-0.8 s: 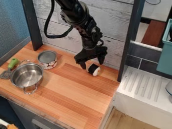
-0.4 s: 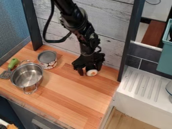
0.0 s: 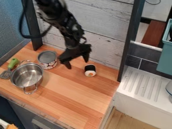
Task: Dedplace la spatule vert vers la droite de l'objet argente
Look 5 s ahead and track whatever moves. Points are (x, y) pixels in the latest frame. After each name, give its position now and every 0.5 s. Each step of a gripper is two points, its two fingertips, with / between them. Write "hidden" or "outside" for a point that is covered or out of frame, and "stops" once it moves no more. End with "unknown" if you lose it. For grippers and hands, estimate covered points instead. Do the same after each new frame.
green-handled spatula: (9, 69) (9, 69) (9, 69) (9, 69) (12, 69) (14, 70) (17, 69) (15, 70) (12, 64) (15, 55) (38, 54)
silver pot: (27, 77) (27, 77) (27, 77) (27, 77) (27, 77) (28, 77) (30, 78) (31, 78) (33, 79) stops
black robot gripper: (70, 69)/(87, 62) (42, 64)/(59, 57) (14, 63)/(32, 56) (1, 62)/(18, 56) (7, 64)/(24, 59) (11, 65)/(27, 61) (14, 65)/(23, 63) (12, 67)/(21, 64) (8, 59)/(17, 57) (10, 50)/(20, 47) (32, 49)/(42, 46)

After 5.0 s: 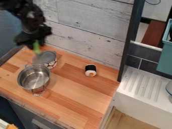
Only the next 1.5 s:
green-handled spatula: (38, 54) (66, 71) (81, 89) (87, 95)
black robot gripper: (32, 49)/(42, 46) (61, 64)/(70, 61) (76, 80)/(85, 78) (81, 88)/(92, 85)

